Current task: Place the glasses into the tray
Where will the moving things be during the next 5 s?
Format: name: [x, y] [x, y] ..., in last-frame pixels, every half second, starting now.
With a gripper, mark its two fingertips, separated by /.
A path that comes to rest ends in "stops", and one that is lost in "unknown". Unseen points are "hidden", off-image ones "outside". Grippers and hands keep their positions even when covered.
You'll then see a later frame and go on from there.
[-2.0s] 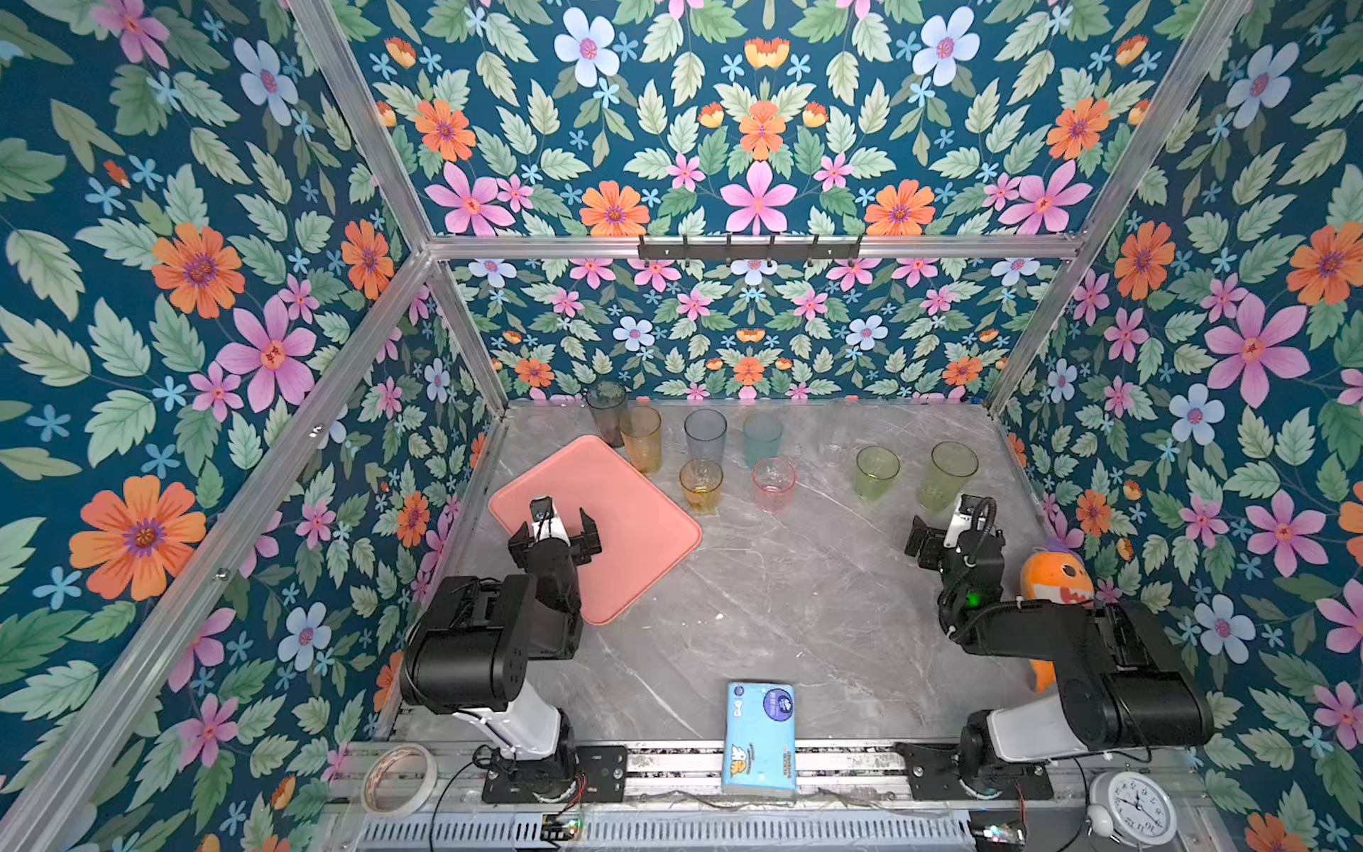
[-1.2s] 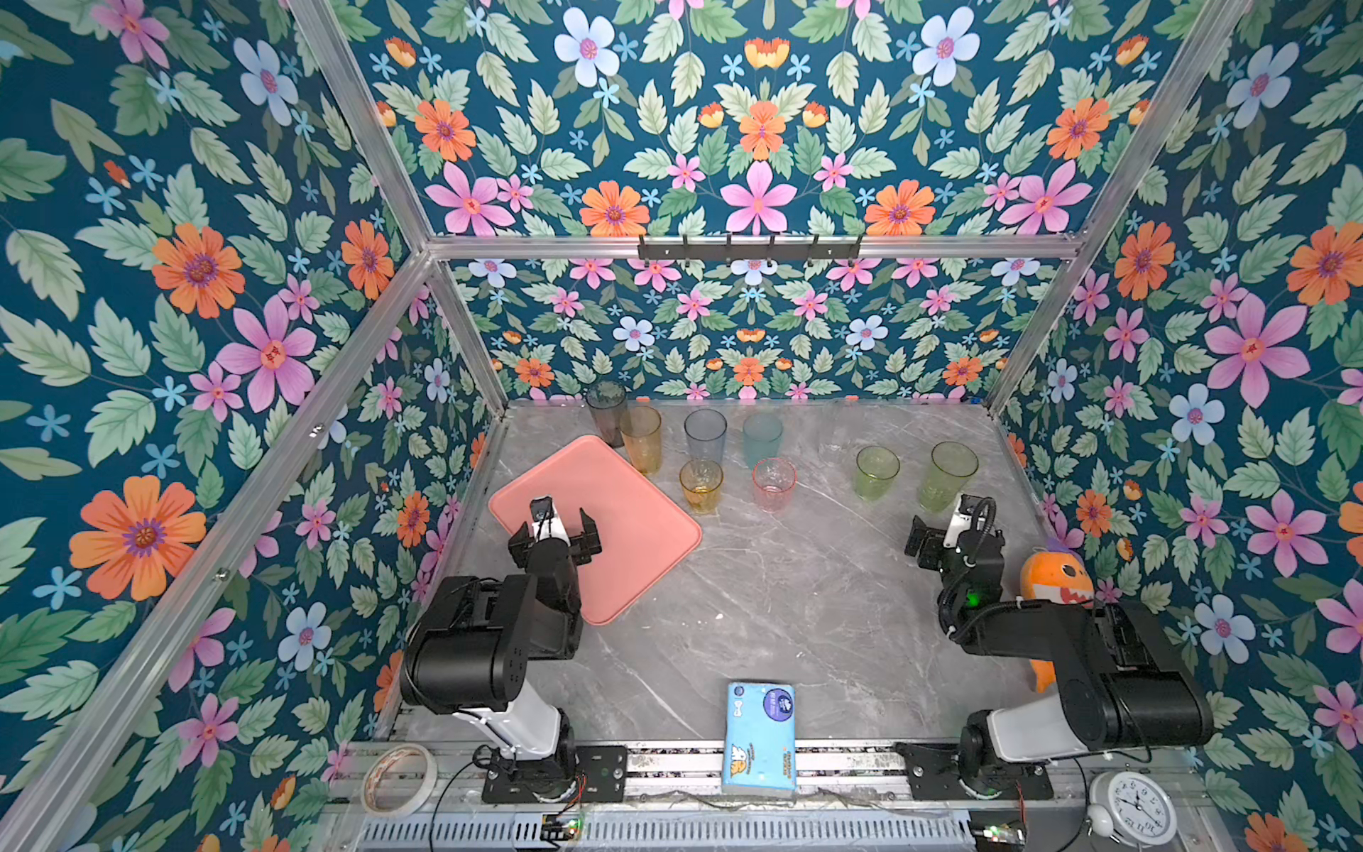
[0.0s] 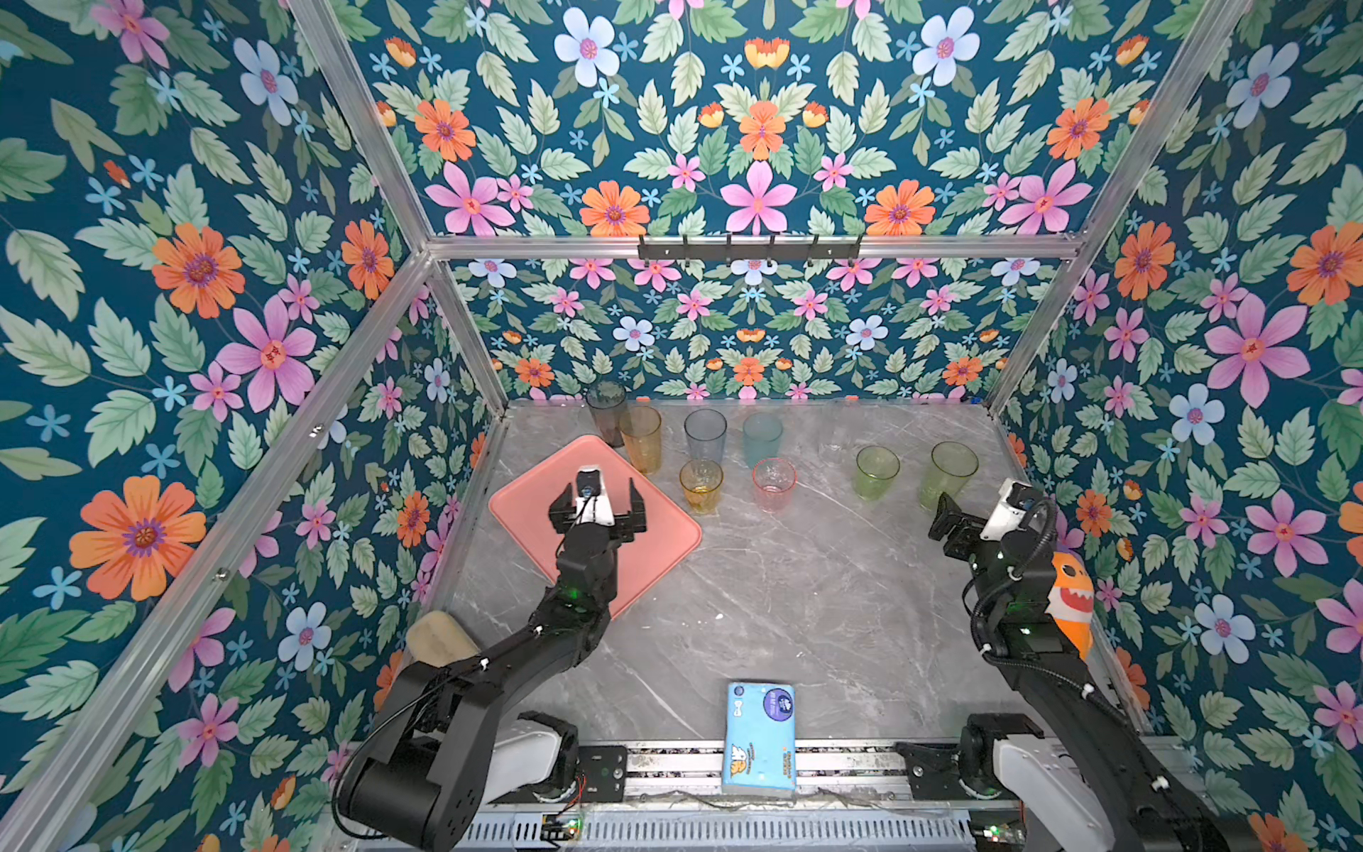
pink tray: [594, 526] [594, 526] [594, 526] [595, 527] [596, 528] [618, 547] [639, 564] [666, 575] [679, 579] stops
left gripper: [566, 486]/[633, 479] [618, 492]/[681, 498] [650, 558]/[684, 567] [659, 567]/[686, 575] [669, 575]/[688, 584] [707, 588]/[720, 605] [739, 596]/[752, 611] [780, 587]/[796, 604] [748, 564]/[765, 584] [666, 532]/[685, 555] [647, 526]/[664, 550]
right gripper: [941, 494]/[997, 513] [899, 505]/[916, 550] [860, 522]/[888, 567] [861, 521]/[888, 566] [863, 520]/[888, 564] [860, 522]/[886, 562] [858, 522]/[886, 560] [860, 537]/[886, 569] [828, 554]/[844, 584] [773, 572]/[774, 601] [761, 590]/[759, 617]

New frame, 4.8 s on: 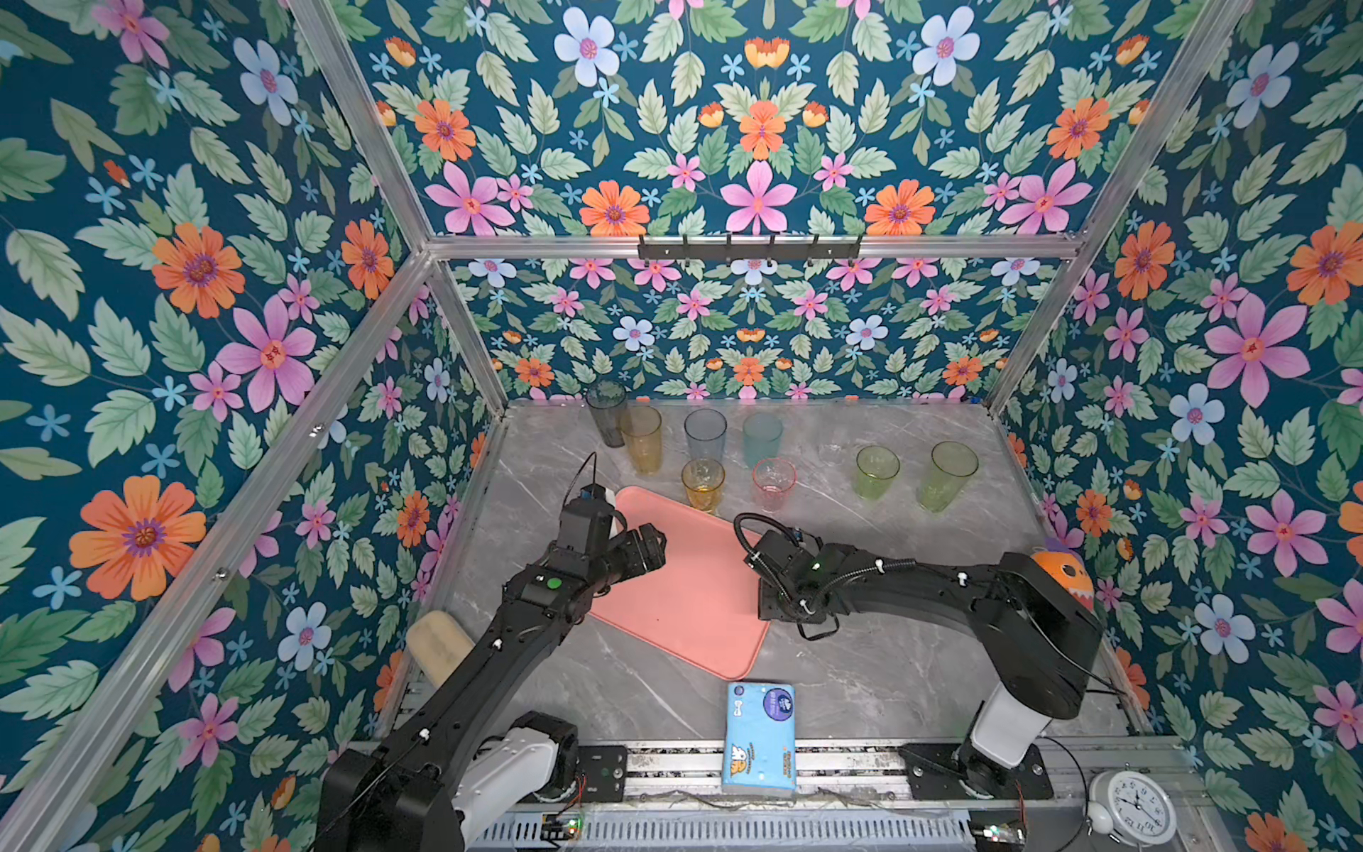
pink tray: [679, 579] [679, 579] [683, 581] [704, 612] [732, 610] [746, 604] stops
left gripper: [647, 526]/[664, 550] [645, 526]/[662, 550] [645, 526]/[662, 550] [645, 528]/[662, 551] [647, 530]/[664, 553] [647, 530]/[664, 554] [650, 532]/[667, 555] [648, 502]/[665, 528] [632, 438]/[650, 466] [603, 388]/[622, 422] [586, 371]/[601, 398]
right gripper: [762, 588]/[760, 616] [758, 594]/[758, 620] [765, 594]/[765, 618] [791, 589]/[794, 613] [821, 586]/[823, 610] [834, 584]/[836, 609] [832, 575]/[836, 603] [832, 548]/[835, 579] [820, 523]/[828, 558] [805, 520]/[820, 558] [799, 522]/[816, 558]

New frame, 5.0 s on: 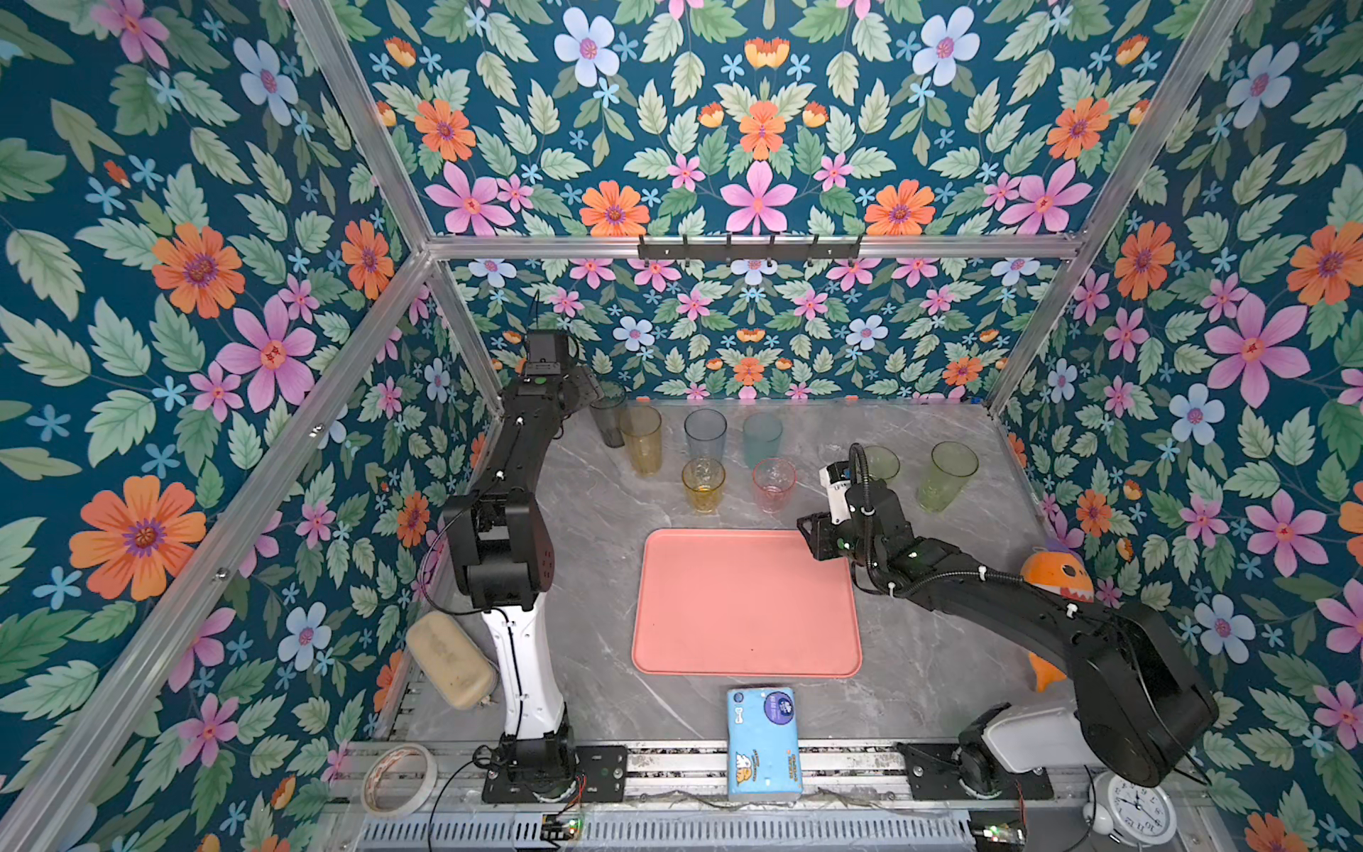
tall dark grey glass: [607, 413] [607, 413] [607, 415] [602, 412] [593, 414] [589, 436] [585, 458] [611, 494] [657, 518] [686, 533] [679, 538]
left gripper: [586, 371]/[601, 398] [588, 380]/[602, 401] [590, 389]/[603, 403] [585, 395]/[598, 404] [575, 406]/[588, 411] [569, 429]/[582, 433] [562, 453]/[577, 456] [586, 491]/[601, 493] [631, 515]/[646, 517] [662, 527]/[677, 529] [658, 532]/[673, 534]

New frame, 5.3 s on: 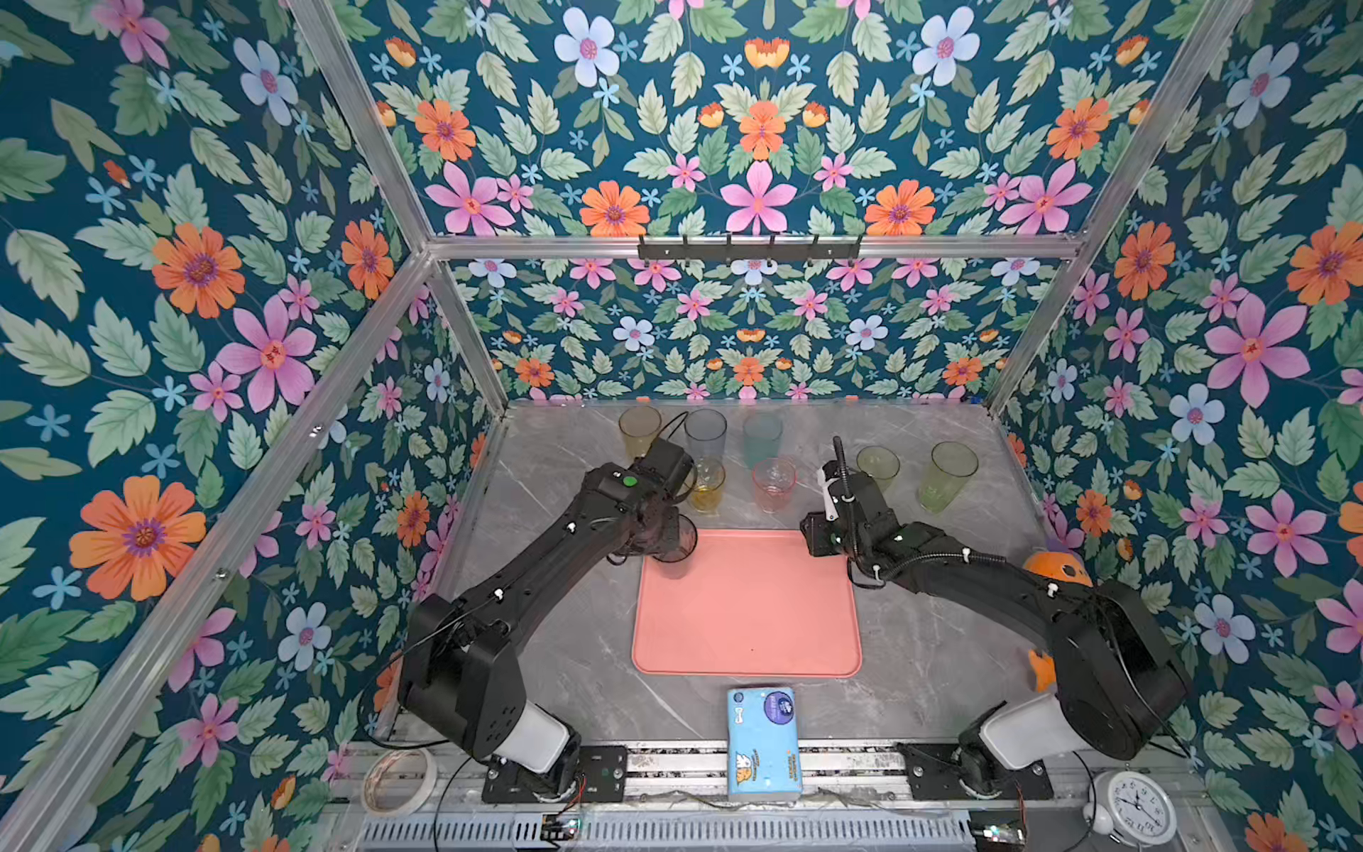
left gripper: [654, 535]/[669, 537] [650, 533]/[667, 535] [649, 527]/[667, 530] [647, 522]/[669, 524] [642, 510]/[670, 511] [633, 480]/[661, 477] [611, 442]/[636, 434] [609, 422]/[631, 415] [614, 418]/[633, 412] stops

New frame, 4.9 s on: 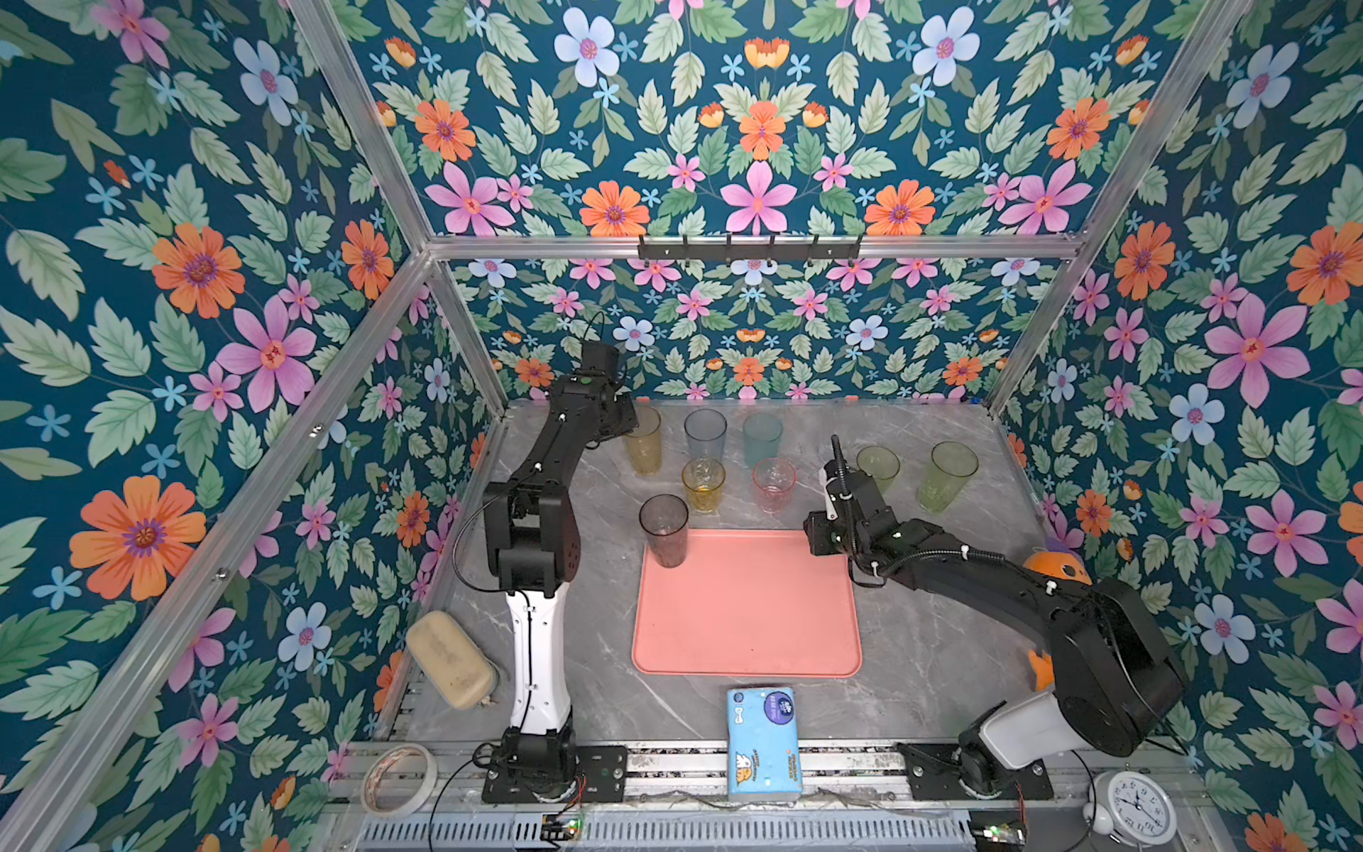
tall amber glass: [641, 437] [641, 437] [637, 435] [629, 439] [610, 449] [583, 493] [588, 552] [620, 590] [645, 590] [654, 588] [662, 586]
left gripper: [618, 428]/[635, 422] [622, 428]/[635, 424] [622, 426]/[635, 422] [612, 428]/[627, 424] [593, 438]/[608, 434] [566, 483]/[583, 480] [571, 545]/[588, 543] [594, 581]/[611, 581] [620, 581]/[637, 581] [632, 576]/[649, 576] [643, 571]/[660, 571]

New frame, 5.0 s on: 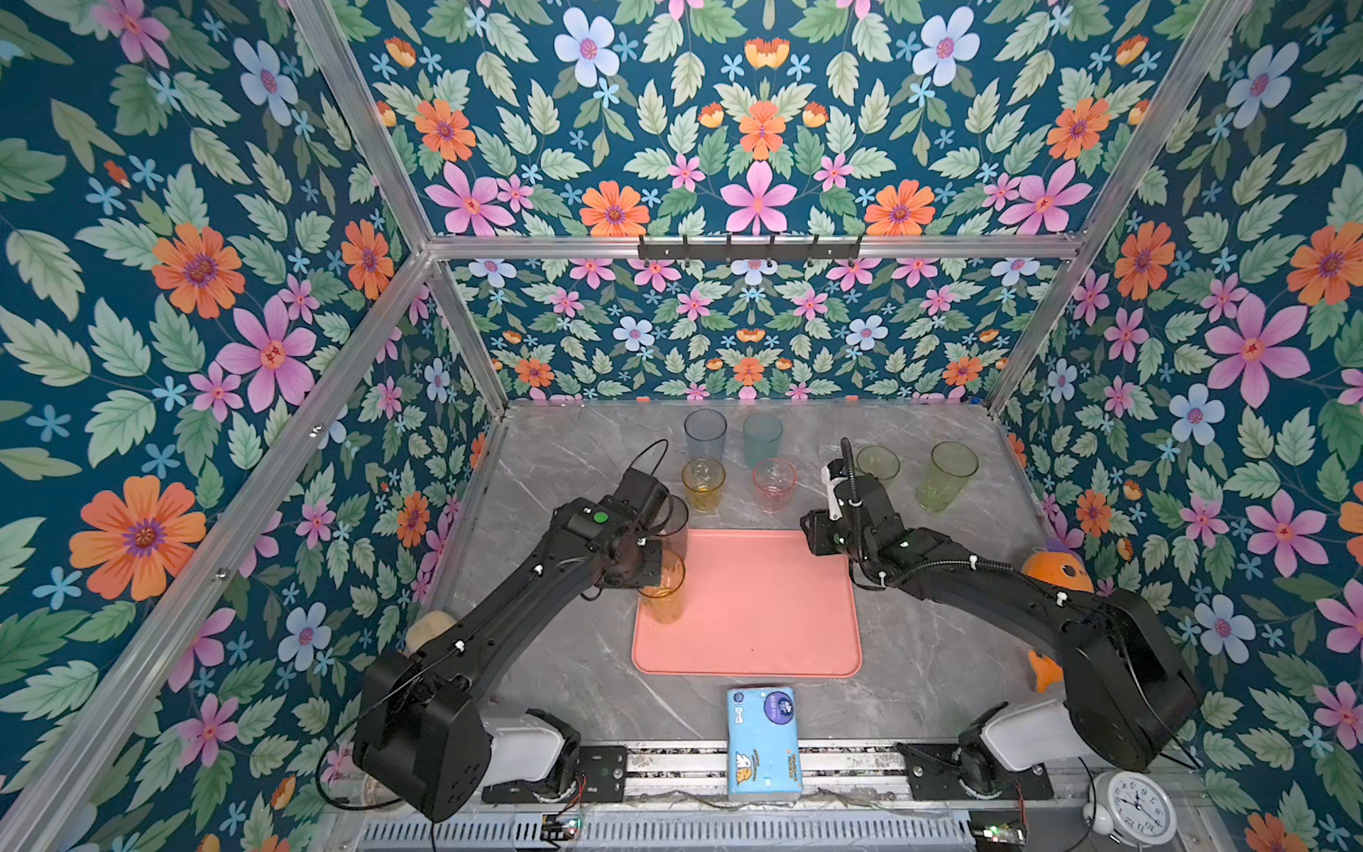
left gripper: [643, 571]/[660, 571] [645, 567]/[664, 567] [641, 562]/[669, 562] [641, 536]/[669, 536] [639, 495]/[667, 494] [642, 450]/[669, 447] [667, 430]/[690, 426] [678, 428]/[702, 424] [687, 430]/[708, 428] stops

